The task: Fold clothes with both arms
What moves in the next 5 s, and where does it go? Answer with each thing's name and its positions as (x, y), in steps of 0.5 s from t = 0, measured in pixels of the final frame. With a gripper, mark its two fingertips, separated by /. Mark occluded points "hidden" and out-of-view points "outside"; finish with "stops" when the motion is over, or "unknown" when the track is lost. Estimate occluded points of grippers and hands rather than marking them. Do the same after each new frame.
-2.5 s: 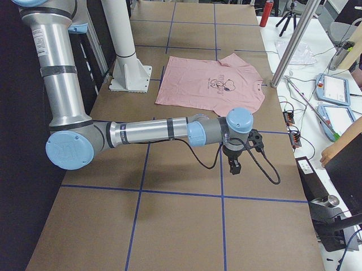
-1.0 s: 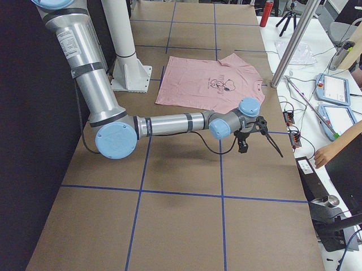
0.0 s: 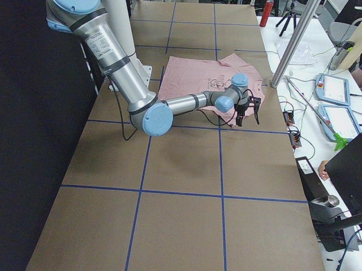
robot's left gripper: outside outside outside outside outside outside outside outside (218, 11)/(216, 13) (223, 33)/(223, 37) (225, 43)/(226, 48)
robot's right gripper: (243, 116)/(240, 126) (239, 117)/(236, 126) (236, 122)/(233, 130) (234, 126)/(233, 127) (233, 122)/(233, 123) (237, 108)/(237, 108) (237, 98)/(236, 98) (237, 91)/(236, 95) (240, 83)/(237, 93) (242, 87)/(240, 99) (233, 92)/(233, 105)

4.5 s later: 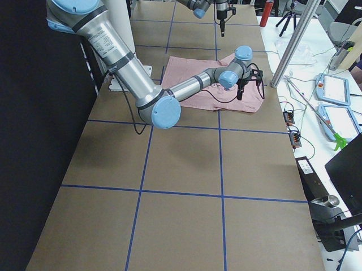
robot's left gripper: (223, 34)/(223, 38) (226, 44)/(226, 48) (232, 44)/(233, 48) (238, 47)/(239, 51) (238, 48)/(239, 52) (237, 49)/(237, 53) (236, 52)/(236, 55) (235, 53)/(235, 56) (234, 55)/(234, 57) stops
robot's right gripper: (242, 88)/(240, 100) (233, 92)/(233, 106) (235, 89)/(237, 104) stops

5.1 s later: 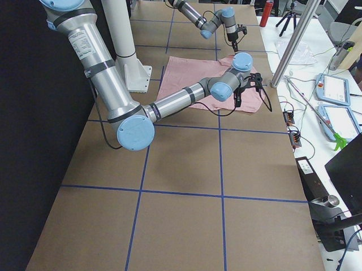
robot's left gripper: (237, 57)/(237, 57) (235, 65)/(235, 65) (232, 70)/(232, 70) (235, 72)/(235, 72) (229, 65)/(232, 67) (221, 49)/(221, 51) (214, 41)/(214, 43) (211, 39)/(211, 40) (208, 36)/(208, 37) (204, 32)/(204, 34) (204, 33)/(204, 34)
robot's right gripper: (235, 91)/(236, 105) (235, 91)/(236, 105) (235, 91)/(236, 106) (235, 91)/(236, 106) (232, 83)/(232, 97) (210, 72)/(207, 85) (189, 82)/(184, 93) (180, 90)/(173, 99) (169, 88)/(160, 96) (163, 91)/(155, 99) (162, 97)/(155, 104)

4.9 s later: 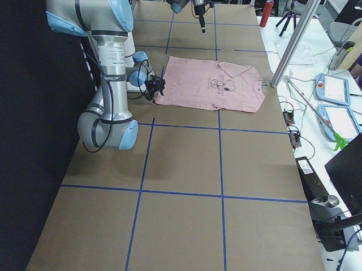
robot's left gripper: (204, 33)/(204, 34) (204, 33)/(204, 34) (204, 33)/(204, 34) (202, 34)/(203, 35) (189, 44)/(192, 45) (174, 53)/(177, 55) (170, 55)/(172, 58) (169, 55)/(171, 58) (169, 56)/(171, 58) stops
robot's right gripper: (163, 96)/(155, 103) (162, 99)/(155, 105) (160, 101)/(157, 104) (159, 99)/(158, 99) (159, 95)/(159, 95) stops

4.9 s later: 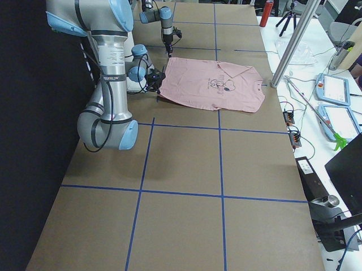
pink T-shirt: (213, 85) (208, 84) (203, 83) (202, 83) (211, 83) (216, 83) (220, 83) stops
robot's left gripper: (170, 58)/(170, 58) (169, 54)/(169, 54) (157, 47)/(157, 47) (164, 43)/(164, 43) (194, 42)/(194, 42) (220, 43)/(220, 43) (231, 49)/(231, 49) (234, 53)/(234, 53) (234, 55)/(234, 55) (235, 57)/(235, 57) (234, 53)/(237, 54)
robot's right gripper: (159, 94)/(159, 94) (158, 92)/(158, 92) (149, 88)/(149, 88) (161, 82)/(160, 83) (190, 84)/(189, 84) (216, 92)/(216, 92) (229, 98)/(229, 98) (236, 103)/(236, 103) (239, 106)/(239, 106) (240, 106)/(239, 107) (236, 94)/(231, 103)

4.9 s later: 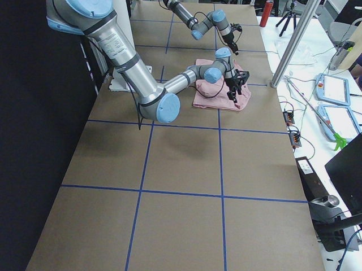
pink T-shirt: (221, 84) (221, 84) (221, 84) (221, 84) (221, 84) (221, 84) (221, 84) (218, 85) (215, 86) (208, 88) (193, 91)
robot's left gripper: (235, 53)/(237, 55) (232, 49)/(234, 50) (232, 48)/(234, 50) (232, 49)/(234, 50) (232, 49)/(234, 50) (232, 48)/(234, 50) (232, 48)/(234, 50) (232, 48)/(234, 50) (232, 49)/(234, 50) (232, 48)/(234, 50) (227, 48)/(229, 49)
robot's right gripper: (239, 95)/(235, 103) (212, 92)/(205, 102) (199, 99)/(193, 107) (197, 100)/(192, 106) (196, 102)/(194, 104) (196, 102)/(194, 105) (197, 101)/(192, 106) (196, 102)/(192, 106) (194, 103)/(194, 103) (171, 95)/(171, 95) (138, 89)/(138, 89)

